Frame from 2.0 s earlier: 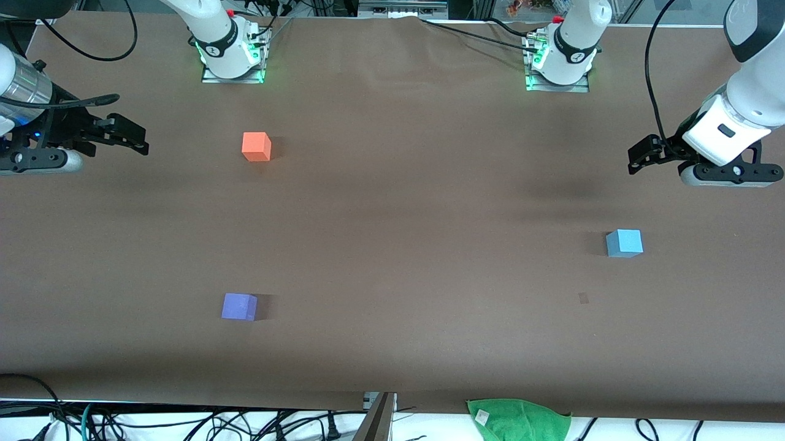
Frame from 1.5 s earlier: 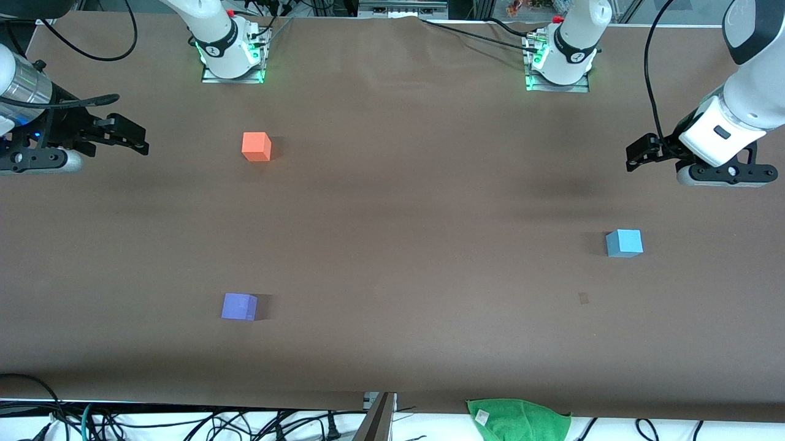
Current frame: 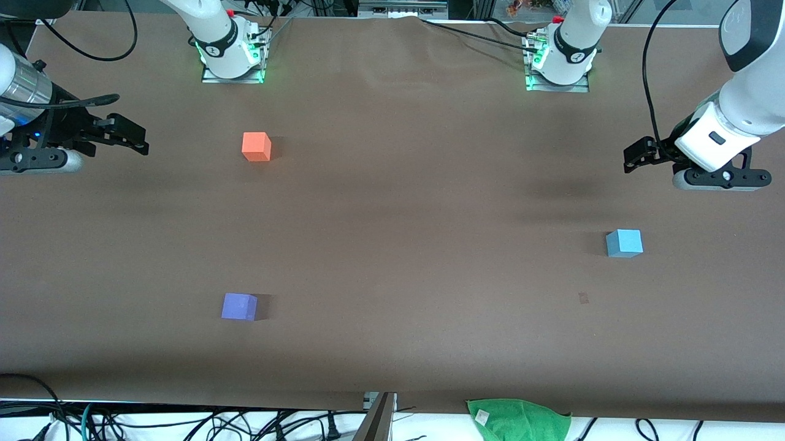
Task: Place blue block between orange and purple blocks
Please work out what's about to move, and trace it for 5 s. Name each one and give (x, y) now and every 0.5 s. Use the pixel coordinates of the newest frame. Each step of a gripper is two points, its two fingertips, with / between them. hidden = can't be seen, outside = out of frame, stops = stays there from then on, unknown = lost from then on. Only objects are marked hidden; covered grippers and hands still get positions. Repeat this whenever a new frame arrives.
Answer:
light blue block: (624, 243) (624, 243) (624, 243) (624, 243) (624, 243) (624, 243) (626, 243) (604, 239) hidden hidden hidden
robot's left gripper: (627, 168)/(671, 170) (627, 168)/(672, 170) (623, 173)/(667, 174) (637, 223)/(677, 221) (630, 244)/(666, 246) (614, 240)/(647, 243) (610, 242)/(633, 245) (608, 235)/(629, 240) (511, 217)/(533, 222) (407, 210)/(427, 212) (396, 219)/(418, 221)

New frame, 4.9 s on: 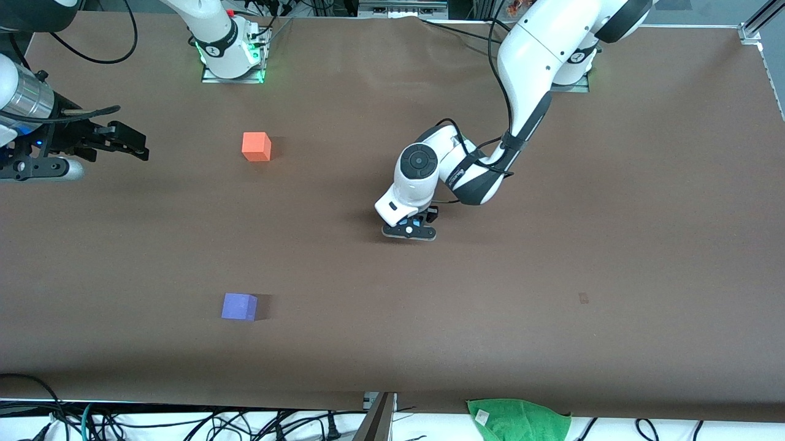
light blue block: hidden (406, 223) (406, 223) (406, 223) (406, 223) (406, 223) (401, 226) (367, 238) (297, 240) (255, 227) (253, 225)
robot's left gripper: (397, 218)/(417, 220) (394, 220)/(427, 222) (469, 206)/(510, 202) (557, 213)/(604, 213) (627, 201)/(677, 204) (659, 175)/(706, 177) (642, 161)/(687, 164) (641, 159)/(686, 162) stops
robot's right gripper: (97, 157)/(145, 156) (114, 168)/(160, 167) (141, 184)/(183, 182) (244, 208)/(282, 210) (355, 218)/(388, 225) (392, 219)/(423, 225) (393, 222)/(418, 227) (361, 243)/(381, 247) (281, 241)/(301, 241) (243, 226)/(261, 224) (242, 225)/(262, 223)

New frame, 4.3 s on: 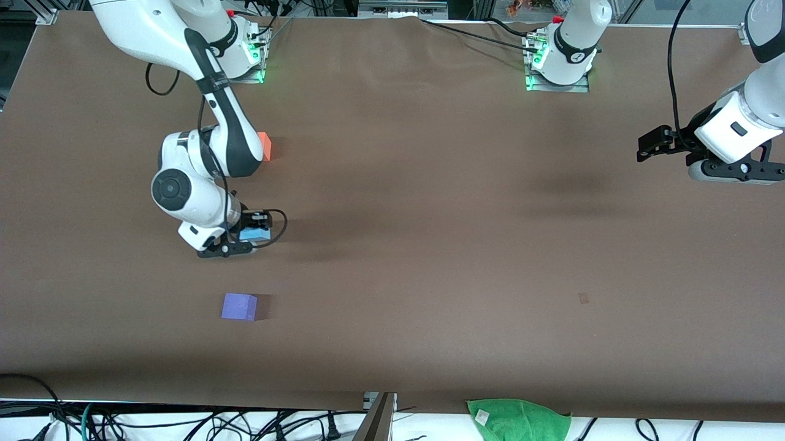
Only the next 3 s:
robot's right gripper: (245, 229)/(265, 227) (243, 225)/(262, 223) (235, 226)/(265, 223) (214, 211)/(249, 208) (159, 191)/(197, 186) (122, 164)/(166, 157) (104, 157)/(151, 150)

